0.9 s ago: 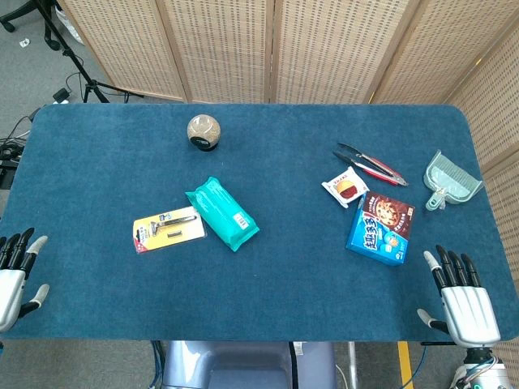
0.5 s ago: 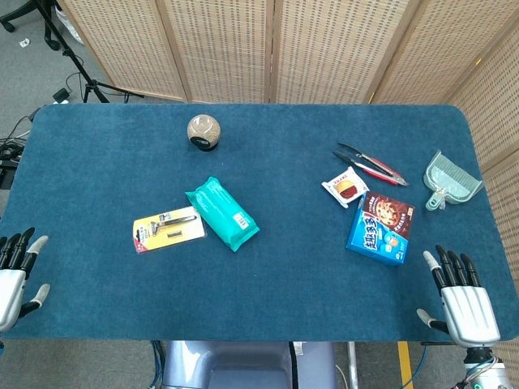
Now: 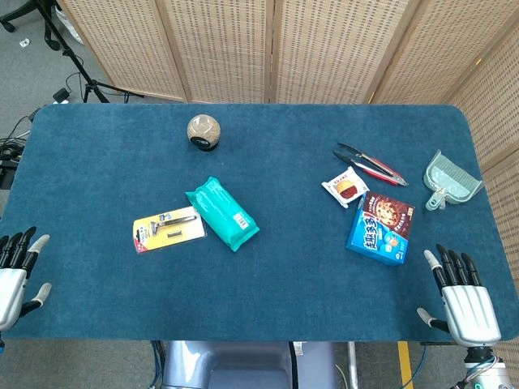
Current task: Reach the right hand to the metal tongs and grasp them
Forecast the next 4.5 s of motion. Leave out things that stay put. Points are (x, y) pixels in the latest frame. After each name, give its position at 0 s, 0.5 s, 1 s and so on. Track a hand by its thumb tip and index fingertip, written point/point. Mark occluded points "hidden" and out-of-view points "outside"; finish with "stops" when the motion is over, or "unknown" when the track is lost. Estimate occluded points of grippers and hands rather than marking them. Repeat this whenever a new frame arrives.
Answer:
left robot hand: (49, 284)/(48, 236) (49, 284)/(47, 236) (50, 281)/(49, 234) (50, 273)/(47, 226) (49, 267)/(44, 221) (55, 266)/(51, 220) stops
right robot hand: (419, 309)/(427, 251) (419, 309)/(426, 251) (420, 245)/(428, 193) (408, 197)/(412, 148) (395, 174)/(395, 131) (399, 177)/(401, 140) (386, 186)/(385, 152) (380, 188)/(378, 156) (377, 191)/(374, 161) (376, 191)/(371, 164)

